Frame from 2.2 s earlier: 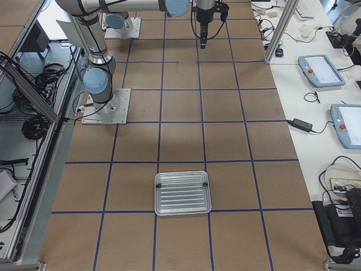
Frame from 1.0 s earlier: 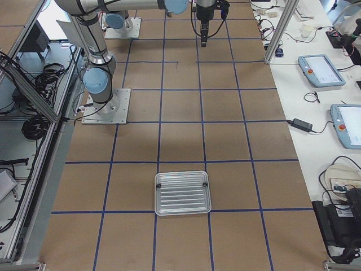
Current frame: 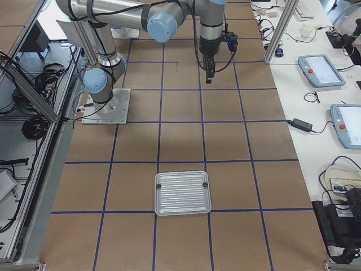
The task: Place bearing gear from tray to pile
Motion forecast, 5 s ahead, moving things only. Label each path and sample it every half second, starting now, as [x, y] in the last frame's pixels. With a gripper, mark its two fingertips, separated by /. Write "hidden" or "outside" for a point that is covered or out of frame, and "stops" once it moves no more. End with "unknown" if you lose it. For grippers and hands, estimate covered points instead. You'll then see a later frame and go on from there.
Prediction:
small black bearing gear: [159, 185] [159, 185] [159, 185] hidden hidden hidden hidden hidden hidden [186, 134] [197, 100]
robot's right gripper: [207, 69]/[209, 82] [189, 112]/[193, 129] [172, 158]/[176, 176] [167, 173]/[172, 190] [160, 179]/[166, 196] [159, 180]/[163, 196] [158, 181]/[161, 195] [159, 185]/[160, 191] [158, 179]/[159, 185] [179, 133]/[181, 139] [197, 87]/[198, 91]

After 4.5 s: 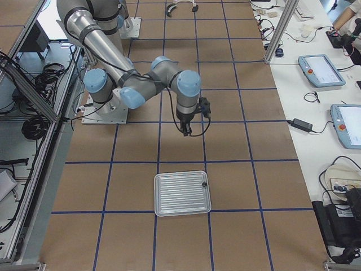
small black bearing gear: [186, 134] [198, 97] [203, 69] [197, 60] hidden [204, 54] stops
robot's left gripper: outside outside outside outside outside/[199, 1] [204, 4]/[205, 11] [212, 16]/[214, 23] [207, 33]/[214, 40] [207, 44]/[215, 50] [202, 47]/[210, 54] [201, 51]/[206, 55]
robot's right gripper: [182, 129]/[183, 134] [198, 84]/[199, 89] [203, 63]/[203, 67] [197, 55]/[197, 59] [208, 58]/[207, 70] [217, 90]/[220, 103] [215, 127]/[219, 141] [210, 158]/[216, 174] [203, 173]/[210, 189] [201, 176]/[208, 191] [200, 179]/[204, 191]

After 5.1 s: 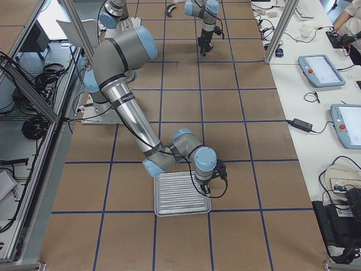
small black bearing gear: [204, 54] [205, 52] [202, 40] [199, 26] [196, 12] [186, 6] [183, 7] [182, 11] stops
small black bearing gear: hidden hidden hidden hidden hidden hidden hidden [212, 168] [221, 138] [220, 106] [216, 82]
robot's left gripper: [202, 52]/[205, 55] [205, 51]/[206, 52] [207, 47]/[208, 47] [204, 29]/[205, 30] [197, 11]/[198, 12] [186, 4]/[186, 5] [180, 5]/[180, 6] [179, 5]/[181, 8] outside/[187, 5] outside outside
robot's right gripper: [200, 179]/[204, 191] [201, 183]/[203, 189] [202, 184]/[203, 188] [202, 184]/[203, 187] [201, 183]/[202, 186] [200, 180]/[201, 183] [201, 176]/[202, 180] [208, 164]/[209, 167] [214, 136]/[215, 140] [218, 104]/[219, 107] [215, 73]/[216, 76]

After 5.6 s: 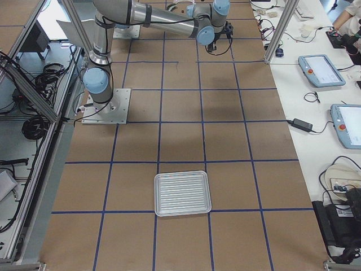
small black bearing gear: [211, 51] [206, 53] [202, 56] [200, 57] [200, 57] [200, 57] [200, 57] [200, 57] [200, 57] [200, 57] [203, 48]
robot's left gripper: outside outside outside/[203, 0] outside/[206, 3] [208, 13]/[210, 20] [207, 29]/[208, 36] [207, 40]/[206, 47] [203, 46]/[202, 54] [201, 50]/[201, 56] [201, 51]/[201, 57] [200, 54]/[200, 57]
robot's right gripper: [209, 48]/[209, 51] [202, 45]/[203, 48] [203, 43]/[205, 50] [209, 36]/[210, 48] [198, 34]/[197, 44] [197, 34]/[195, 44] [201, 33]/[200, 44] stops

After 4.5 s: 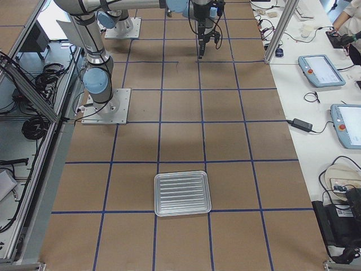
small black bearing gear: [200, 57] [203, 47] [206, 37] [210, 27] hidden hidden hidden hidden hidden hidden hidden
robot's left gripper: [201, 51]/[201, 57] [200, 54]/[200, 57] [202, 52]/[202, 54] [210, 23]/[210, 25] outside outside [185, 5]/[185, 6] [184, 6]/[184, 7] [184, 6]/[184, 7] [184, 4]/[185, 8] outside/[188, 2]

